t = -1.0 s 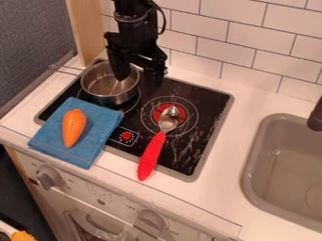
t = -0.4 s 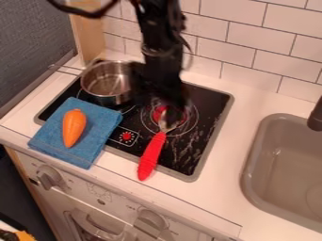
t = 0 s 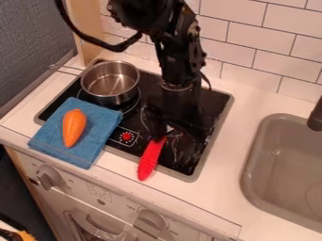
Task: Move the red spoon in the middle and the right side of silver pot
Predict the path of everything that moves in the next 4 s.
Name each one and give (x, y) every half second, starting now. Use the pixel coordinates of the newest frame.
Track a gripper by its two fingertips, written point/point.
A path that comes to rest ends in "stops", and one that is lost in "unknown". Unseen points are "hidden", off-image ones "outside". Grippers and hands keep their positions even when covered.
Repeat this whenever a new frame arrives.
red-handled spoon: (157, 143) (157, 144) (157, 145) (157, 145) (157, 145) (160, 139) (166, 106) (165, 90) (159, 85)
black robot gripper: (157, 140)/(194, 153) (154, 146)/(190, 159) (144, 152)/(179, 166) (133, 155)/(165, 170) (136, 155)/(162, 168) (143, 151)/(161, 159) (152, 118)/(168, 124) (152, 101)/(168, 108) (147, 96)/(163, 102)

